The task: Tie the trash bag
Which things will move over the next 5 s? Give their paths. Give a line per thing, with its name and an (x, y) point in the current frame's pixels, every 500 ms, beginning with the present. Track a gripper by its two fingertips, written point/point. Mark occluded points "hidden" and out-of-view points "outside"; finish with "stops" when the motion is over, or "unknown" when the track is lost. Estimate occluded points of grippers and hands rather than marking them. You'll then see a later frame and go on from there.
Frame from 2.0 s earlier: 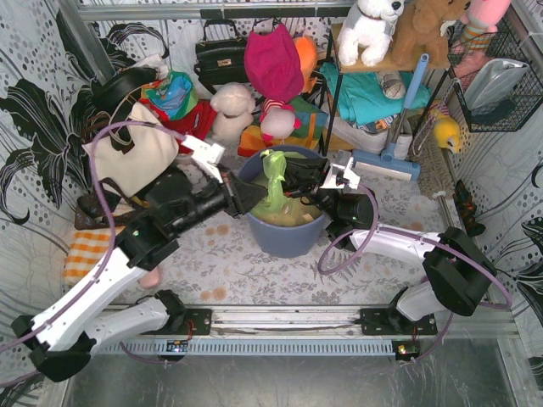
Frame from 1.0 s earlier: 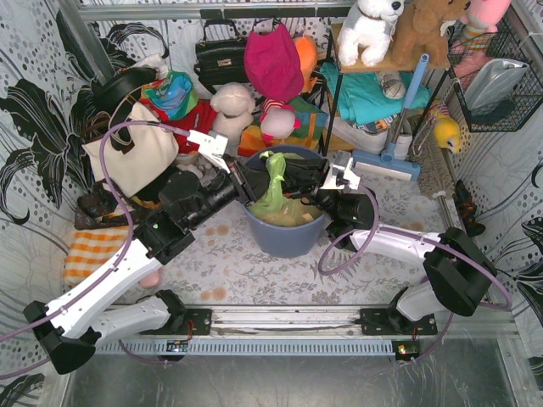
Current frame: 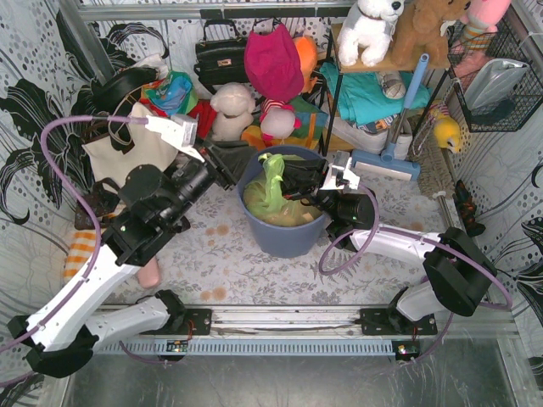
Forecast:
robot's left gripper: (248, 144)/(257, 148) (263, 152)/(269, 155) (267, 153)/(267, 153) (259, 148)/(259, 148) (253, 148)/(263, 152) (260, 154)/(263, 155) (256, 151)/(256, 151) (244, 152)/(252, 151) (251, 165)/(261, 174) (244, 150)/(251, 161) (255, 158)/(256, 171)

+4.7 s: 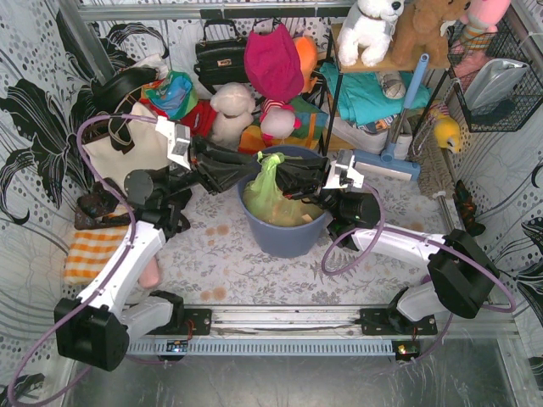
robot's left gripper: (253, 155)/(255, 166) (257, 156)/(258, 168) (259, 151)/(259, 163) (260, 153)/(260, 153) (247, 150)/(247, 150) (248, 139)/(252, 154) (252, 131)/(255, 138) (257, 146)/(266, 143) (258, 153)/(266, 147) (263, 154)/(267, 150) (261, 158)/(264, 154)

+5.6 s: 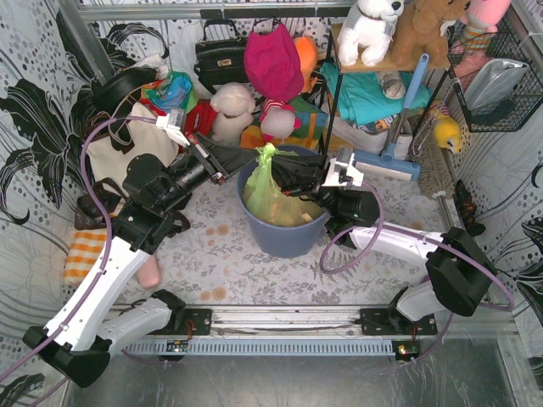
robot's left gripper: (259, 153)/(259, 153) (254, 150)/(254, 150) (248, 147)/(248, 147) (247, 144)/(247, 144) (250, 144)/(250, 144) (253, 142)/(253, 142) (253, 140)/(261, 147) (255, 136)/(263, 139) (254, 129)/(263, 131) (261, 130)/(261, 130) (262, 130)/(262, 130)
robot's right gripper: (261, 153)/(261, 153) (260, 155)/(260, 154) (260, 155)/(260, 155) (266, 162)/(270, 152) (262, 159)/(268, 144) (257, 147)/(257, 147) (257, 148)/(257, 148) (256, 149)/(256, 149) (257, 149)/(257, 149) (259, 156)/(262, 148) (261, 160)/(267, 146)

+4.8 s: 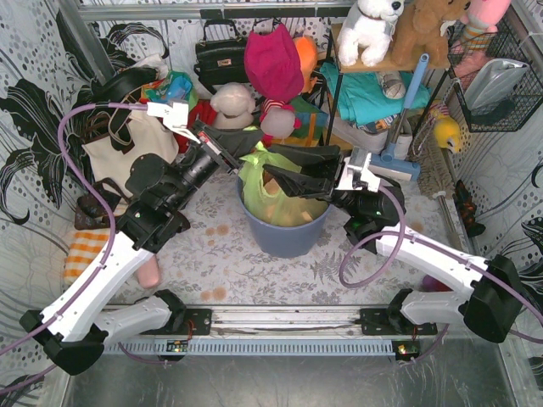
green trash bag: (279, 187) (280, 187) (281, 187) (281, 187) (281, 187) (281, 187) (279, 187) (278, 187) (274, 192) (272, 197) (269, 199)
blue bin: (284, 201) (284, 201) (284, 201) (284, 201) (284, 201) (284, 201) (284, 201) (283, 201) (280, 204) (278, 207) (275, 211)
robot's left gripper: (261, 130)/(261, 130) (264, 130)/(264, 130) (266, 131)/(266, 131) (267, 131)/(267, 131) (267, 131)/(267, 131) (267, 131)/(267, 131) (266, 129)/(266, 129) (263, 120)/(263, 120) (270, 117)/(270, 117) (263, 131)/(263, 131) (276, 132)/(276, 132)
robot's right gripper: (266, 163)/(272, 147) (256, 154)/(260, 144) (255, 152)/(260, 142) (259, 147)/(260, 145) (263, 142)/(263, 142) (252, 145)/(256, 136) (246, 141)/(246, 141) (250, 168)/(250, 168) (253, 230)/(253, 230) (268, 262)/(268, 262) (266, 272)/(266, 272)

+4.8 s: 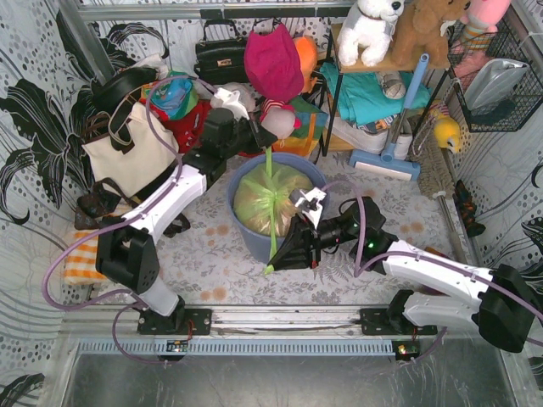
green trash bag: (271, 200) (267, 199) (265, 210) (266, 230) (266, 232) (266, 232) (266, 232) (267, 226) (269, 218) stops
blue bin: (277, 209) (273, 215) (270, 223) (271, 234) (272, 237) (272, 237) (272, 237) (273, 236) (274, 232) stops
robot's left gripper: (272, 133)/(272, 133) (278, 108)/(278, 108) (283, 125)/(283, 125) (244, 87)/(244, 87) (251, 113)/(262, 111) (264, 159)/(279, 159) (278, 176)/(285, 176) (280, 167)/(282, 167) (279, 144)/(279, 144) (276, 147)/(276, 147) (272, 162)/(272, 162)
robot's right gripper: (267, 271)/(267, 271) (264, 261)/(264, 261) (266, 273)/(266, 273) (290, 309)/(290, 309) (276, 295)/(276, 295) (272, 291)/(272, 290) (271, 289)/(271, 289) (270, 290)/(270, 290) (270, 293)/(270, 293) (272, 291)/(265, 277) (274, 288)/(262, 254)

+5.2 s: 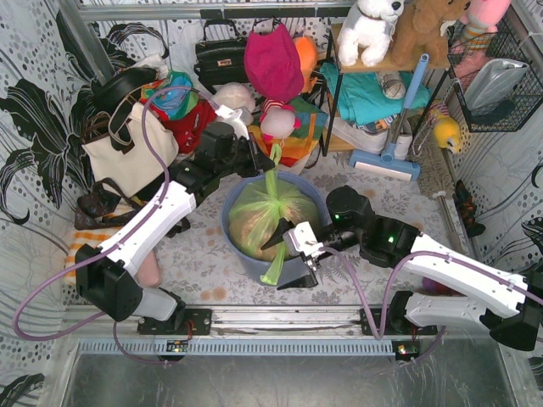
green trash bag: (273, 217) (271, 210) (270, 203) (268, 202) (264, 205) stops
blue bin: (275, 228) (273, 223) (271, 212) (268, 208) (264, 214) stops
robot's left gripper: (272, 162)/(272, 162) (270, 152)/(270, 152) (270, 143)/(270, 143) (267, 125)/(267, 125) (266, 149)/(266, 149) (247, 132)/(266, 130) (191, 130)/(222, 122) (159, 196)/(186, 181) (163, 202)/(190, 192) (171, 196)/(198, 191) (173, 195)/(200, 191)
robot's right gripper: (276, 288)/(261, 252) (266, 257)/(266, 257) (268, 272)/(268, 272) (261, 255)/(261, 255) (260, 270)/(260, 270) (269, 281)/(258, 244) (294, 179)/(321, 151) (379, 189)/(411, 187) (385, 205)/(414, 208) (377, 198)/(405, 201) (377, 194)/(405, 196)

